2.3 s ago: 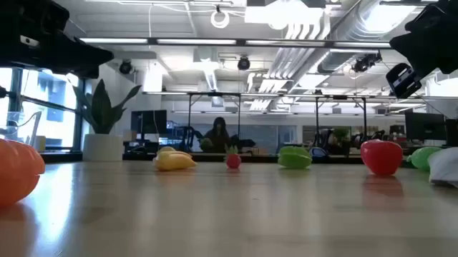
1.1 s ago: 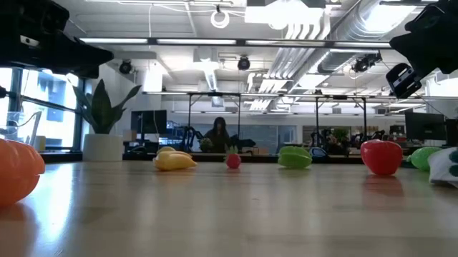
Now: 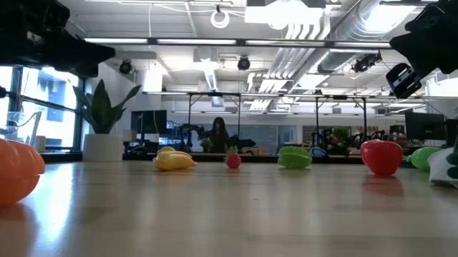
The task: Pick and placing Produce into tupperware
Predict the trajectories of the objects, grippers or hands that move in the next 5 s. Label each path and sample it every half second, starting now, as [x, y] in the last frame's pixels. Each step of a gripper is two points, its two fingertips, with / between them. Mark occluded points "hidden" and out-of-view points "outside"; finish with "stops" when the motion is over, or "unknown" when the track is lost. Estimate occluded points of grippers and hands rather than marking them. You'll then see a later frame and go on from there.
orange toy pumpkin: [6, 173] [6, 173] [6, 173] [6, 173] [6, 173] [6, 173] [6, 173] [6, 173] [6, 173] [19, 173] [83, 175]
clear plastic bin: [6, 139] [6, 139] [6, 139] [6, 139] [6, 139] [6, 139] [6, 139] [6, 139] [6, 139] [11, 139] [39, 136]
robot's left gripper: [113, 42]/[113, 42] [110, 4]/[110, 4] outside outside outside outside outside outside outside outside [30, 150]/[30, 150]
robot's right gripper: [389, 47]/[389, 47] [389, 46]/[389, 46] [371, 31]/[371, 31] [372, 2]/[372, 2] outside outside outside outside stops

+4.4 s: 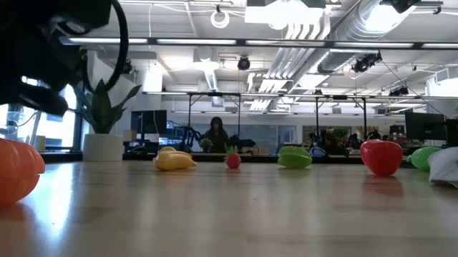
orange toy pumpkin: [6, 173] [70, 175] [134, 177] [160, 178] [160, 178] [160, 178] [160, 178] [163, 181] [168, 185] stops
clear plastic bin: [6, 139] [33, 137] [61, 134] [92, 133] [119, 134] [119, 134] [119, 134] [134, 133] [176, 135] [189, 136] [194, 136]
robot's left gripper: outside [11, 150]/[11, 150] [119, 139]/[119, 139] [175, 121]/[175, 121] [190, 98]/[189, 98] [83, 56]/[83, 56] [24, 98]/[24, 98] [49, 130]/[49, 130] [110, 124]/[110, 124] [7, 76]/[7, 76] [61, 56]/[61, 56]

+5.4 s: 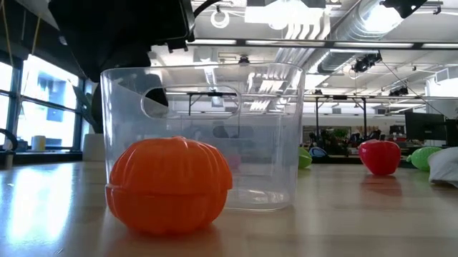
clear plastic bin: [202, 136] [209, 136] [213, 136] stops
robot's left gripper: [89, 52]/[89, 52] [80, 51]/[80, 51] [106, 33]/[106, 33] outside outside [161, 44]/[161, 44] [173, 76]/[173, 76] [171, 91]/[170, 90] [177, 111]/[177, 110] [166, 131]/[167, 131] [170, 142]/[170, 142]
robot's right gripper: [383, 7]/[383, 7] [383, 7]/[383, 7] [383, 7]/[383, 7] [383, 7]/[383, 7] [378, 3]/[378, 3] stops

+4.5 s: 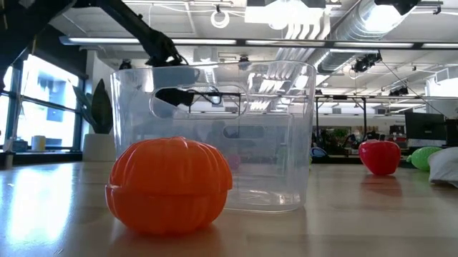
robot's left gripper: [166, 131]/[167, 131] [170, 142]/[170, 142] [170, 144]/[171, 144] [161, 149]/[162, 148] [164, 135]/[164, 132] [179, 126]/[176, 124] [171, 129]/[168, 127] [156, 138]/[151, 136] [163, 139]/[159, 136] [172, 141]/[162, 138] [166, 139]/[153, 137]

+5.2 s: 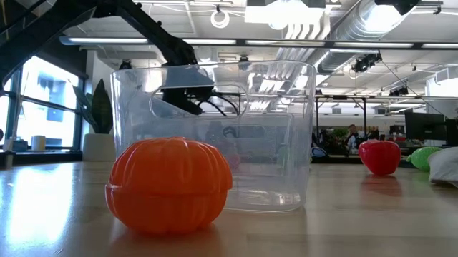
robot's left gripper: [167, 140]/[155, 137] [166, 142]/[156, 137] [176, 143]/[164, 141] [189, 141]/[177, 142] [189, 150]/[177, 151] [192, 150]/[181, 151] [192, 150]/[183, 151] [192, 150]/[184, 151] [191, 147]/[183, 145] [199, 106]/[192, 97] [225, 34]/[216, 21]

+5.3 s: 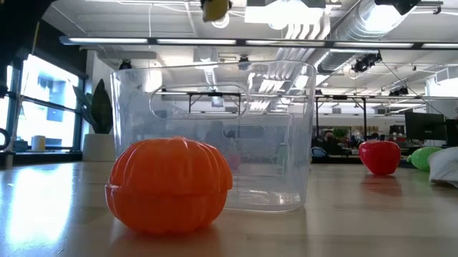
yellow toy lemon: [215, 9] hidden [232, 32] [241, 112] [236, 154] [224, 156] [223, 157] [228, 157] [233, 157] [221, 156] [218, 156]
robot's left gripper: [219, 3]/outside outside [242, 32]/[216, 18] [261, 115]/[237, 109] [244, 149]/[222, 148] [235, 149]/[210, 146] [234, 146]/[203, 141] [234, 83]/[215, 68] [222, 39]/[223, 24] [182, 72]/[184, 66] [173, 108]/[179, 105]

